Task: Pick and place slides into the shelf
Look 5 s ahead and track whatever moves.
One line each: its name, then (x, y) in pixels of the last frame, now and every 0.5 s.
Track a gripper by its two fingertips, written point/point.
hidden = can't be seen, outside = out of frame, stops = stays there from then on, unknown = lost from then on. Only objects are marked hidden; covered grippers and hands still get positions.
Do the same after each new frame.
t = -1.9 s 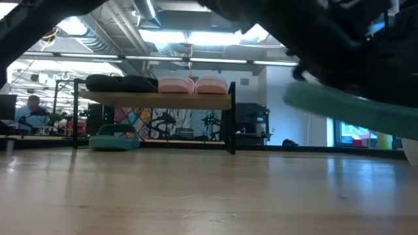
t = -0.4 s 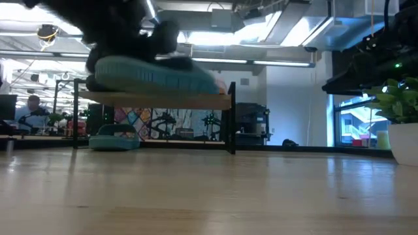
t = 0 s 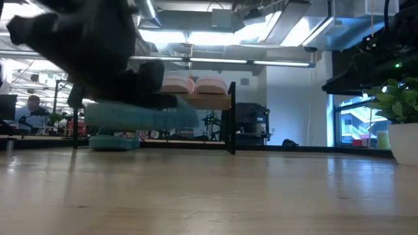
teal slide sandal: (141, 114) (139, 138) (140, 137) (136, 137) stops
robot's left gripper: (145, 109)/(145, 109) (137, 132)/(137, 132) (130, 134)/(130, 134) (123, 136)/(126, 136) (121, 139)/(126, 139) (120, 137)/(137, 135) (118, 109)/(134, 113) (127, 112)/(133, 117) (129, 70)/(133, 63) (141, 31)/(145, 15) (124, 92)/(117, 77)

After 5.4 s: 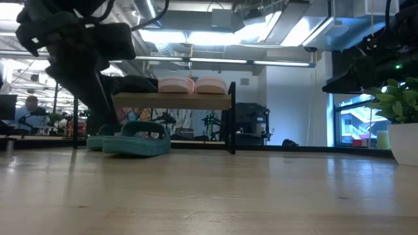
teal slide sandal: (137, 139) (137, 139) (137, 139) (146, 139) (150, 138) stops
robot's left gripper: (114, 125)/(106, 117) (126, 131)/(116, 124) (123, 161)/(116, 159) (141, 155)/(142, 156) (144, 153)/(147, 154) (165, 75)/(159, 54) (159, 12)/outside (133, 25)/(123, 8) (121, 36)/(110, 20) (119, 49)/(112, 34) (119, 75)/(119, 64)
robot's right gripper: (325, 99)/(329, 99) (325, 99)/(329, 99) (325, 98)/(329, 99) (325, 98)/(329, 99) (325, 98)/(329, 99) (325, 99)/(329, 99) (325, 98)/(329, 99) (325, 97)/(329, 99) (324, 89)/(330, 92) (322, 78)/(328, 83) (322, 68)/(327, 74)

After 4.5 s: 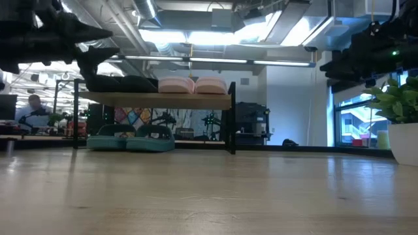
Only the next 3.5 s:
robot's left gripper: (119, 49)/(112, 34) (119, 75)/(119, 64) (119, 79)/(118, 69) stops
robot's right gripper: (322, 78)/(328, 83) (322, 68)/(327, 74) (322, 68)/(327, 74) (322, 80)/(327, 84) stops

